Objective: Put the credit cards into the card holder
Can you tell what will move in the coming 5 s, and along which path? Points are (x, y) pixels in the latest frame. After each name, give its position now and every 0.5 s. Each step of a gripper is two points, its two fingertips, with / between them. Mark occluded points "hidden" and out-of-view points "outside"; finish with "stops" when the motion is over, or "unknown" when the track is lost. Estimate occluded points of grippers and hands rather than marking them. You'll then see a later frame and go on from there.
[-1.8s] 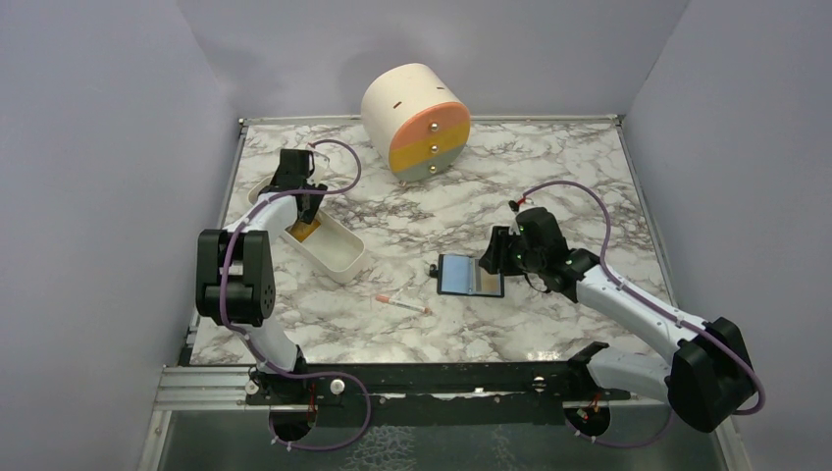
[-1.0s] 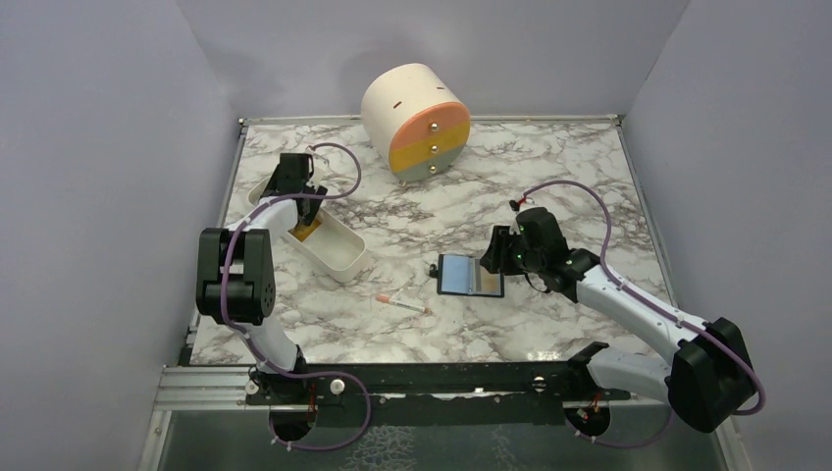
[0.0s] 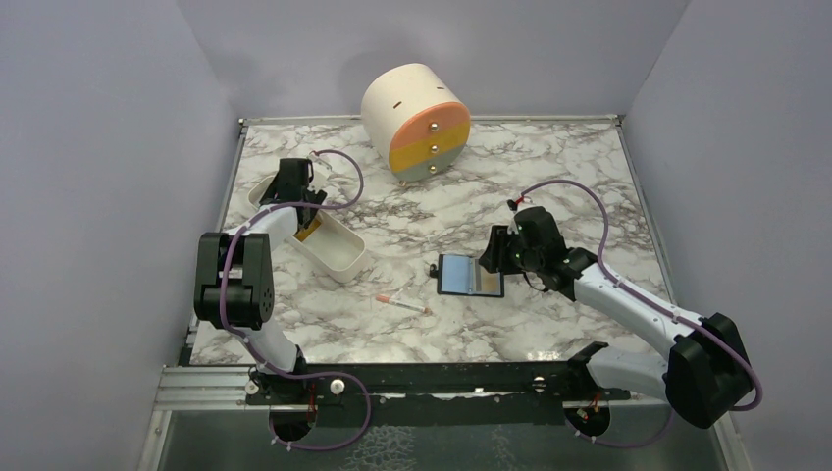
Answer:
gold credit card: hidden hidden hidden hidden hidden hidden hidden (388, 217) (427, 245) (455, 261) (459, 271)
robot's left gripper: (270, 200)/(295, 214) (269, 201)/(287, 211) (270, 201)/(282, 208) (273, 201)/(279, 204) (277, 201)/(279, 202) (286, 198)/(286, 198) (323, 180)/(323, 180) (384, 213)/(384, 213) (428, 243)/(428, 243) (452, 259)/(452, 259) (455, 267)/(455, 267)
robot's right gripper: (481, 260)/(496, 259) (482, 259)/(496, 258) (482, 259)/(496, 258) (482, 260)/(496, 259) (482, 260)/(496, 259) (482, 259)/(496, 258) (481, 261)/(496, 260) (483, 267)/(496, 268) (489, 274)/(501, 275) (487, 281)/(497, 282) (484, 282)/(493, 283)

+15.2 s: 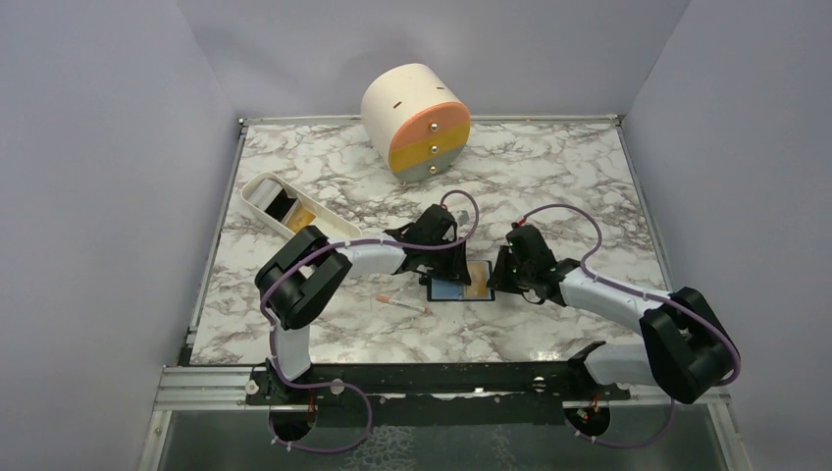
robot's left gripper: (466, 282)/(471, 282) (464, 275)/(478, 277) (445, 232)/(463, 237) (346, 185)/(366, 190) (292, 189)/(314, 196) (267, 191)/(288, 198) (261, 188)/(281, 196) (258, 191)/(278, 200) (260, 191)/(274, 198) (266, 191)/(271, 194) (278, 194)/(278, 194)
robot's right gripper: (488, 283)/(495, 284) (490, 281)/(497, 283) (490, 275)/(503, 277) (487, 272)/(500, 273) (486, 272)/(499, 272) (484, 271)/(497, 272) (483, 269)/(496, 270) (481, 265)/(493, 265) stops

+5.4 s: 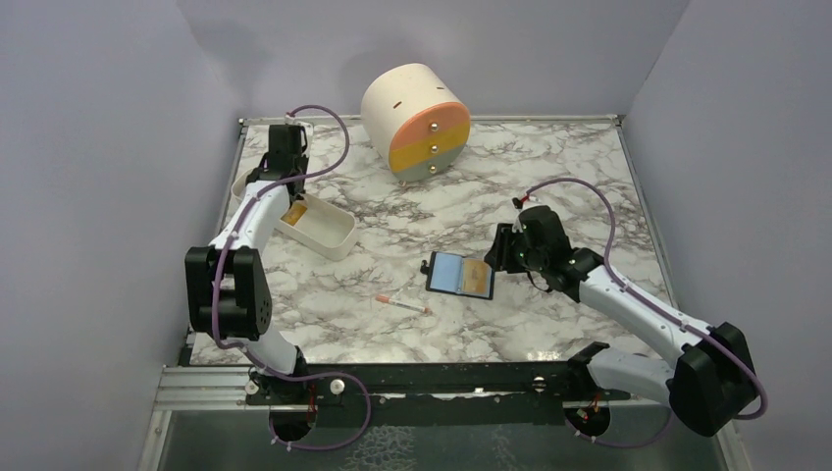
black credit card: hidden (313, 187) (346, 197) (374, 208) (383, 209) (389, 219) (387, 213) (349, 221) (336, 216) (330, 220) (331, 234)
black credit card: hidden hidden hidden hidden hidden (386, 217) (355, 195) (312, 176) (307, 174) (309, 179) (319, 187)
robot's left gripper: (285, 183)/(285, 183) (304, 176)/(304, 176) (341, 192)/(341, 192) (367, 200)/(367, 200) (376, 202)/(376, 202) (378, 211)/(378, 211) (350, 189)/(350, 189) (312, 169)/(312, 169) (304, 167)/(304, 167) (306, 173)/(306, 173) (316, 179)/(316, 179)
robot's right gripper: (487, 257)/(499, 257) (479, 250)/(490, 249) (437, 237)/(449, 238) (396, 221)/(403, 222) (396, 220)/(397, 220) (403, 228)/(403, 228) (395, 223)/(396, 223) (355, 230)/(356, 230) (339, 224)/(340, 225) (334, 228)/(335, 228) (337, 227)/(346, 228)

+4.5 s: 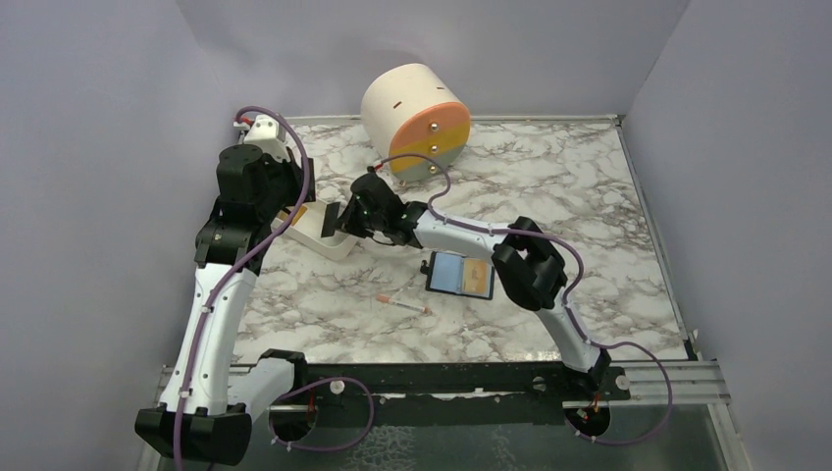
black credit card: (309, 180) (319, 187) (364, 218) (399, 226) (416, 228) (416, 235) (432, 242) (449, 249) (462, 257) (470, 270) (468, 276)
robot's left gripper: (306, 173)/(306, 173) (316, 180)/(316, 180) (363, 211)/(363, 211) (405, 219)/(405, 219) (411, 219)/(411, 219) (411, 227)/(413, 227) (406, 236)/(415, 233) (405, 245)/(421, 245) (417, 252)/(435, 256) (416, 260)/(434, 264) (420, 266)/(432, 269)
robot's right gripper: (334, 228)/(335, 228) (338, 227)/(346, 228) (394, 235)/(403, 234) (427, 253)/(441, 252) (423, 244)/(433, 247) (425, 241)/(426, 241) (437, 248)/(438, 248) (460, 249)/(461, 249) (474, 262)/(475, 263) (478, 273)/(479, 273) (475, 279)/(476, 280)

